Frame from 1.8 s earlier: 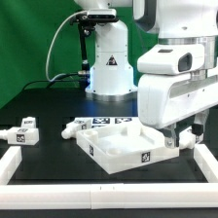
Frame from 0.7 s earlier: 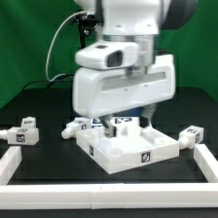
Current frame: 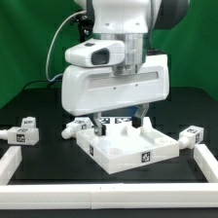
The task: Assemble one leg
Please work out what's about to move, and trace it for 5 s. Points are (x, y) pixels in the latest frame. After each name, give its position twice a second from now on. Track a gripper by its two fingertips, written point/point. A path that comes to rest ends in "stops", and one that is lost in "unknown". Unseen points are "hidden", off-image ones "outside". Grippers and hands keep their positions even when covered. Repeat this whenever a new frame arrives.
white square tabletop: (127, 146) (127, 146) (127, 146) (127, 146) (125, 146) (133, 146) (144, 147) (144, 154) (140, 162) (143, 166) (158, 167)
gripper: (99, 135)/(131, 129) (92, 135)/(125, 130) (80, 154)/(111, 147) (79, 163)/(109, 156) (90, 161)/(99, 158) (93, 158)/(95, 158) (101, 154)/(104, 154) (101, 156)/(104, 156) (90, 176)/(93, 176) (91, 176)/(94, 176) (112, 177)/(115, 177)

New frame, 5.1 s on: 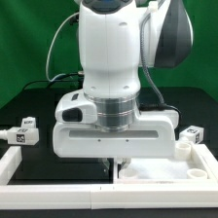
gripper: (112, 177)/(116, 177) (112, 178)/(116, 178) (98, 173)/(131, 173) (117, 141)/(154, 140) (134, 133)/(168, 129) (142, 128)/(167, 119) (175, 128)/(185, 118) (183, 128)/(181, 119) (216, 127)/(196, 121) (214, 133)/(190, 127) (204, 141)/(182, 134)

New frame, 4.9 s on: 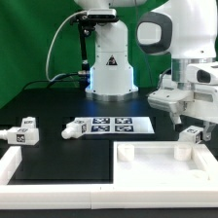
white table leg with tags: (191, 137) (189, 134) (186, 130) (177, 122) (167, 117) (165, 118) (160, 120) (151, 123) (152, 127) (152, 130) (152, 130)
gripper: (205, 140)/(182, 133) (202, 147)/(180, 139) (194, 142)/(185, 138) (172, 121)/(166, 118) (166, 123)/(163, 120) (161, 122)/(166, 119) (151, 122)/(162, 120) (143, 124)/(155, 123) (145, 131)/(157, 130) (142, 131)/(163, 131) (143, 126)/(172, 125)

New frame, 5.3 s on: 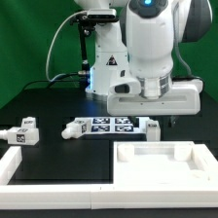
white table leg with tags: (152, 130) (152, 130) (153, 130) (153, 130) (154, 124) (157, 110) (159, 100) (168, 100) (178, 96) (186, 98) (193, 100)
gripper: (140, 128)/(168, 127) (139, 122)/(167, 122) (145, 129)/(174, 130) (145, 129)/(173, 130) (144, 130)/(167, 131) (150, 125)/(163, 126) (152, 97)/(165, 96) (159, 99)/(174, 98) (170, 88)/(187, 86) (177, 88)/(195, 86) (186, 80)/(204, 77)

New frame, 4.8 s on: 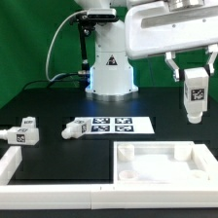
white table leg with tags: (196, 94) (190, 109) (192, 115) (197, 129) (201, 141) (200, 147) (199, 153) stops
gripper: (185, 80)/(204, 77) (180, 93)/(198, 91) (181, 99)/(200, 98) (182, 116)/(201, 115) (192, 127)/(209, 125) (191, 136)/(208, 135) (190, 141)/(207, 140) (191, 141)/(208, 140) (185, 148)/outside (182, 148)/outside (185, 147)/(215, 144)

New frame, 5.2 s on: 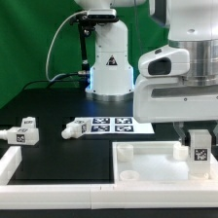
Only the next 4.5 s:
gripper: (191, 146)/(210, 146) (194, 145)/(211, 149) (195, 144)/(210, 152) (187, 144)/outside (185, 147)/outside (195, 147)/(214, 147) (193, 147)/(212, 150) (198, 145)/(208, 152) (192, 143)/outside (187, 145)/outside

